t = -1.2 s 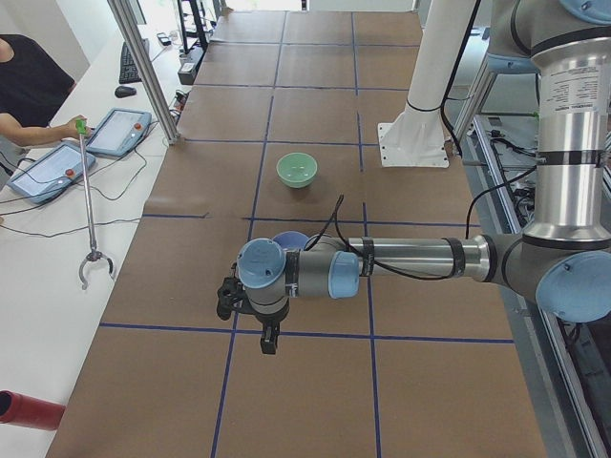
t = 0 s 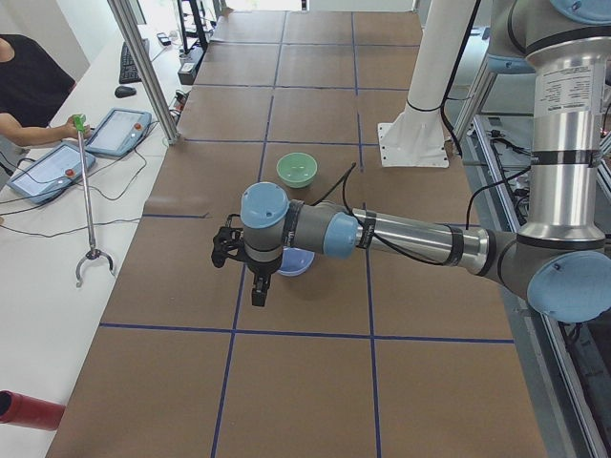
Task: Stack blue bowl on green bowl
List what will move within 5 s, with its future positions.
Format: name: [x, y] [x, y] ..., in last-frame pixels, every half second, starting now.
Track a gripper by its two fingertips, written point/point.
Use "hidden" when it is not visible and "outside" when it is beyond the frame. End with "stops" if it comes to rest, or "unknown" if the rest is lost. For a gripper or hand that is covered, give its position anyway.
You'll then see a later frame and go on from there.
blue bowl: [291, 254] [291, 254] [291, 254] [291, 254] [291, 254] [292, 252] [293, 233] [293, 199] [291, 163] [294, 153] [297, 148]
black robot gripper: [258, 305]/[260, 295] [278, 297]/[279, 287] [283, 295]/[284, 285] [286, 294]/[287, 284] [289, 292]/[289, 282] [290, 285]/[290, 278] [288, 262]/[289, 257] [289, 225]/[289, 220] [293, 186]/[293, 181] [299, 174]/[298, 169] [304, 168]/[303, 164]

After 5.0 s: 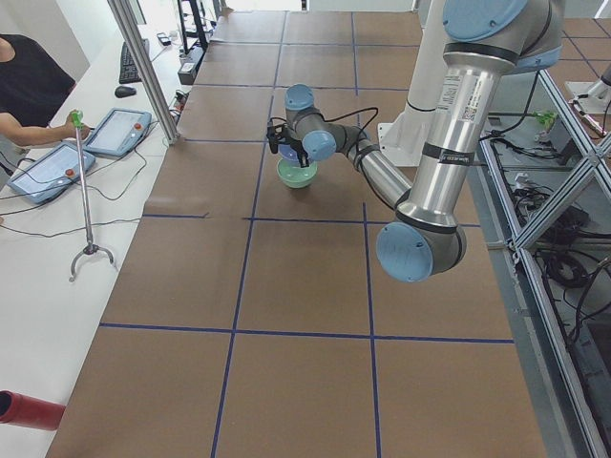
blue bowl: [297, 148] [297, 154] [297, 159] [297, 162] stops
black robot gripper: [305, 167]/[304, 163] [303, 171]/[302, 167] [298, 175]/[298, 171] [287, 179]/[287, 173] [276, 183]/[277, 175] [266, 206]/[268, 197] [259, 263]/[261, 254] [252, 320]/[254, 310] [250, 355]/[252, 345] [256, 351]/[258, 340] [262, 347]/[264, 337]

